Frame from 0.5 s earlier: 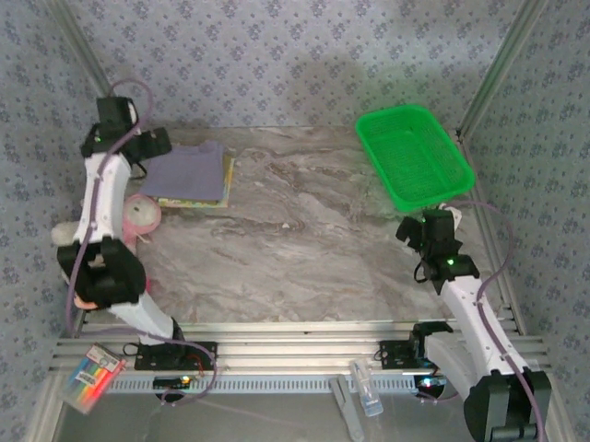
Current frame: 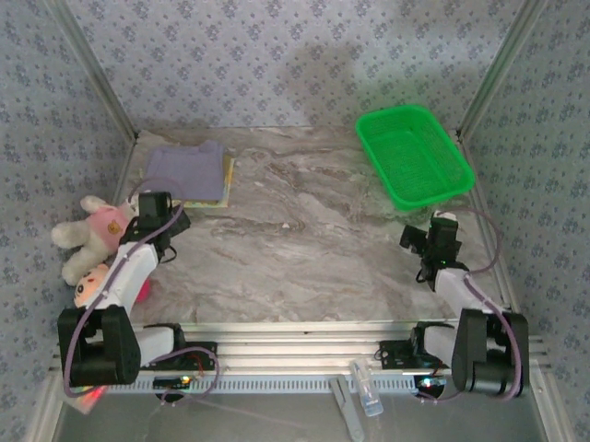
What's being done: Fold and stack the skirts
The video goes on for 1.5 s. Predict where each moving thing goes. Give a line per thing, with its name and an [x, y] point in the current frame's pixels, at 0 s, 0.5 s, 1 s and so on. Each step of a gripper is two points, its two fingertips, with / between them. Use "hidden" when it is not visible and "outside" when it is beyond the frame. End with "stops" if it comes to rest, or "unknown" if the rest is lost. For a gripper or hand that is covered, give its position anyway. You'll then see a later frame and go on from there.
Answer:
robot's left gripper: [145, 232]/[175, 216] [149, 226]/[180, 215] [155, 221]/[186, 213] [158, 218]/[190, 212]
robot's right gripper: [412, 231]/[443, 242] [393, 209]/[424, 211] stops

